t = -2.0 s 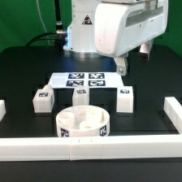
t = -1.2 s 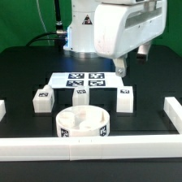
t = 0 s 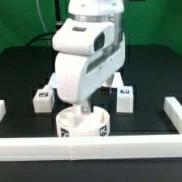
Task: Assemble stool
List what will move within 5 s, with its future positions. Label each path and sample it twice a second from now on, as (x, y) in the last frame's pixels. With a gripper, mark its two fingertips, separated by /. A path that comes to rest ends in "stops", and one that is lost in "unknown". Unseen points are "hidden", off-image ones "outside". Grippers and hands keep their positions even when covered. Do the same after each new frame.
round white stool seat: (83, 123) (83, 123) (83, 123) (83, 123) (86, 123) (95, 124) (128, 125) (150, 127) (152, 127) stops
gripper: (89, 112)/(103, 97) (86, 118)/(101, 103) (86, 121)/(101, 105) (88, 123)/(100, 110) (91, 120)/(98, 112) (100, 121)/(106, 113) (133, 123)/(137, 115) (155, 124)/(158, 116) (153, 127)/(159, 114) (155, 112)/(166, 99) (132, 98)/(145, 87)

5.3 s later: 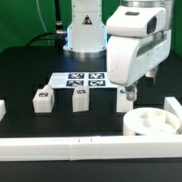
white stool leg with tags: (125, 98) (125, 98) (125, 98) (125, 98) (125, 98) (125, 98) (125, 98) (125, 98) (125, 98) (125, 97) (128, 87)
gripper: (134, 98)/(147, 87) (117, 99)/(140, 90) (110, 98)/(139, 92) (113, 95)/(146, 95) (110, 95)/(142, 95) (112, 93)/(143, 92) (109, 93)/(139, 92) (108, 95)/(138, 95) (110, 101)/(139, 101) (117, 101)/(132, 101) (120, 87)/(136, 87)

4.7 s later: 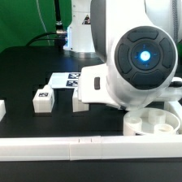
white stool leg with tags: (126, 96) (130, 81) (135, 77) (140, 76) (144, 77) (148, 81) (152, 88) (154, 90) (167, 98) (170, 101) (171, 105)
gripper: (118, 98)/(133, 98) (121, 75)/(138, 74) (123, 82)/(139, 81) (129, 70)/(147, 69) (133, 78)/(152, 76) (138, 77)/(158, 75) (141, 83)/(161, 80) (144, 85)/(164, 82) (158, 94)/(177, 91) (163, 95)/(180, 92) (164, 100)/outside

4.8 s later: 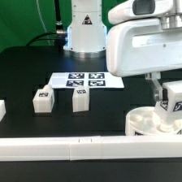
round white stool seat: (154, 125) (153, 125) (150, 125) (149, 126) (148, 126) (148, 126) (148, 126) (148, 126) (148, 126) (149, 126) (153, 126)
white stool leg with tags: (172, 104) (169, 106) (166, 108) (165, 110) (165, 111) (165, 111) (165, 111) (165, 111) (165, 111) (167, 111) (169, 111)
gripper: (165, 99)/outside (163, 101)/(180, 98) (158, 104)/(176, 101) (154, 103)/(173, 101) (147, 103)/(180, 98) (147, 93)/outside (147, 94)/outside (149, 94)/outside (152, 100)/outside (161, 99)/(180, 95) (161, 100)/(180, 96)

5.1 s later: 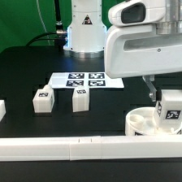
white stool leg with tags: (169, 111) (170, 109) (168, 107) (167, 107) (167, 106) stops
gripper: (161, 100)/outside (162, 96)/outside (163, 93)/(180, 97) (166, 92)/(179, 97) (173, 92)/(173, 97) (180, 91)/(175, 99) outside/(180, 81) (179, 75)/outside (178, 72)/outside (168, 72)/outside (164, 75)/outside

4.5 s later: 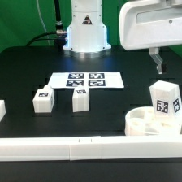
white stool leg with tags: (167, 105) (167, 105) (167, 105) (166, 105) (165, 106) (163, 106) (163, 106) (169, 106) (173, 106) (173, 106) (174, 107)
gripper: (168, 72)/outside (164, 75)/outside (164, 83)/outside (166, 88)/outside (155, 99)/(180, 87) (159, 100)/(175, 92) (160, 99)/(174, 93) (161, 98)/(180, 95) (163, 95)/outside (166, 94)/outside (169, 93)/outside

